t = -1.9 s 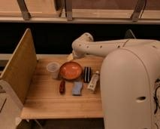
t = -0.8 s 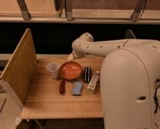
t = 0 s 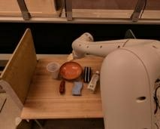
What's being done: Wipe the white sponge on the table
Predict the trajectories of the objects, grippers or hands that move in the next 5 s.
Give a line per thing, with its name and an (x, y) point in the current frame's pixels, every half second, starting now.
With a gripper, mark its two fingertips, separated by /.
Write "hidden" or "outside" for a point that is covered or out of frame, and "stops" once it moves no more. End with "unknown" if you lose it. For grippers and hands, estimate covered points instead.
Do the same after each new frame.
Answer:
robot's right gripper: (69, 61)/(83, 57) (66, 70)/(80, 64) (67, 72)/(81, 67) (67, 72)/(82, 68) (72, 78)/(87, 74) (72, 79)/(87, 75) (69, 85)/(84, 81) (69, 90)/(84, 85) (67, 92)/(81, 87) (67, 93)/(81, 87) (69, 93)/(80, 89)

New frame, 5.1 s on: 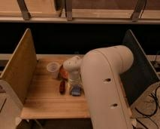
pale blue sponge: (76, 90) (75, 91) (74, 93) hidden hidden hidden hidden hidden hidden hidden (80, 95)
robot's right gripper: (70, 93)/(80, 89) (74, 90)/(76, 90) (75, 93)/(76, 93) (77, 89)/(78, 89) (74, 86)/(74, 86) (71, 92)/(72, 91) (80, 95)/(81, 94) (79, 86)/(80, 85) (73, 87)/(74, 86) (73, 91)/(74, 90) (79, 94)/(80, 94)

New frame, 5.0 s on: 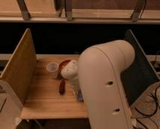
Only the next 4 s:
pale blue sponge: (80, 95) hidden hidden hidden (76, 96) hidden hidden hidden (79, 89)
robot's right gripper: (79, 94)/(80, 94) (82, 90)/(83, 89) (78, 86)/(79, 86) (74, 88)/(75, 87) (73, 93)/(74, 93) (79, 93)/(80, 92) (77, 87)/(79, 85) (70, 90)/(79, 84) (71, 91)/(84, 84)

